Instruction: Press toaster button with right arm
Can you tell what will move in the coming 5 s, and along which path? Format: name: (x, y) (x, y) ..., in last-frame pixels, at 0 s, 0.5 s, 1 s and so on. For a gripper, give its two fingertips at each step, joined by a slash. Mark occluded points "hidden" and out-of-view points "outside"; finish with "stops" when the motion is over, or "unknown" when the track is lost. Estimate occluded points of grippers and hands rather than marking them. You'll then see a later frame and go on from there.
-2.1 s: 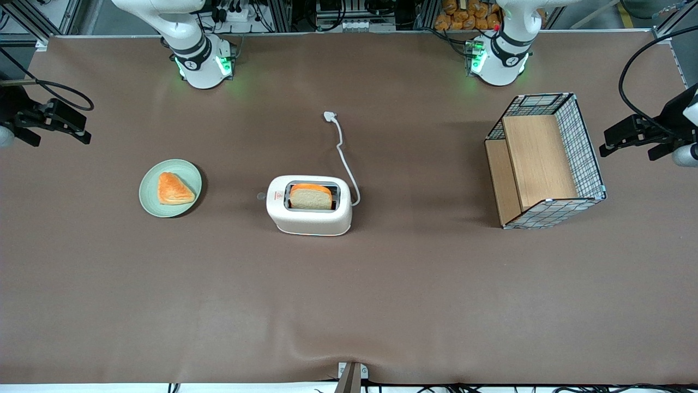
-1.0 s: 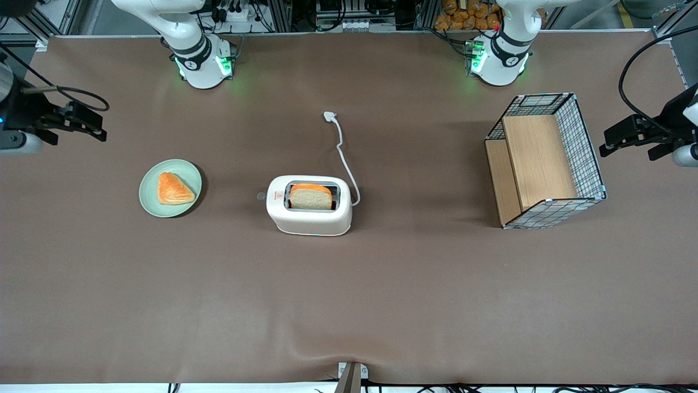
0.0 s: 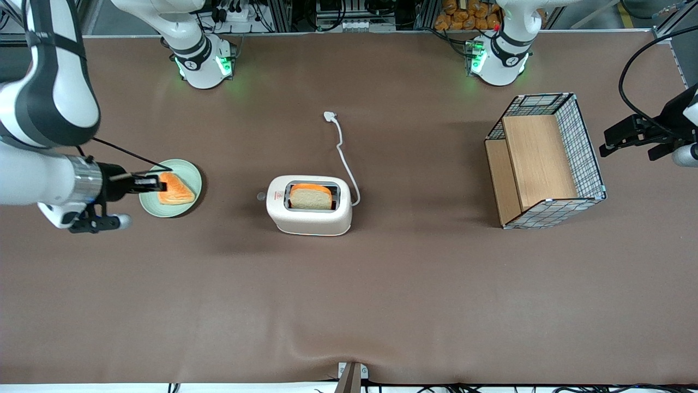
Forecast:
gripper: (164, 187)/(165, 187) (209, 197)/(210, 197) (239, 199)/(239, 199) (253, 196)/(253, 196) (260, 194)/(260, 194) (262, 195)/(262, 195) (262, 196)/(262, 196) (263, 197)/(263, 197) stops

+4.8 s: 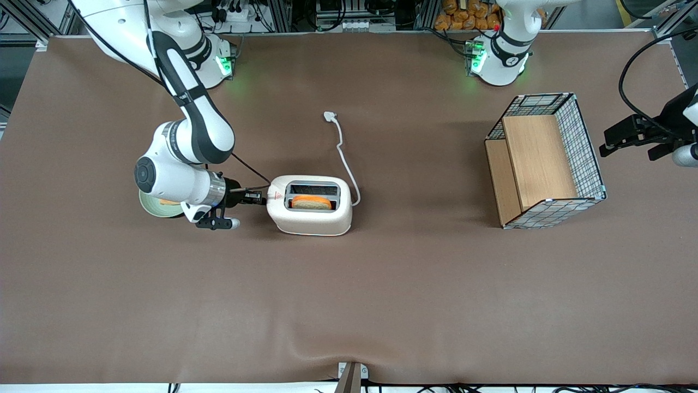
gripper: (264, 202)/(264, 202) (265, 203)/(265, 203) (265, 203)/(265, 203) (265, 203)/(265, 203) (265, 203)/(265, 203) (265, 203)/(265, 203) (265, 203)/(265, 203) (265, 202)/(265, 202) (264, 202)/(265, 202) (234, 209)/(241, 209) (162, 223)/(191, 219)

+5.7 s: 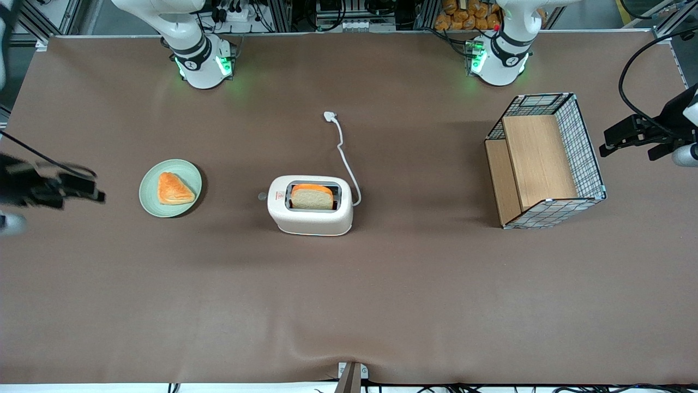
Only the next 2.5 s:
gripper: (68, 205)/(105, 199) (31, 126)/(76, 122) stops

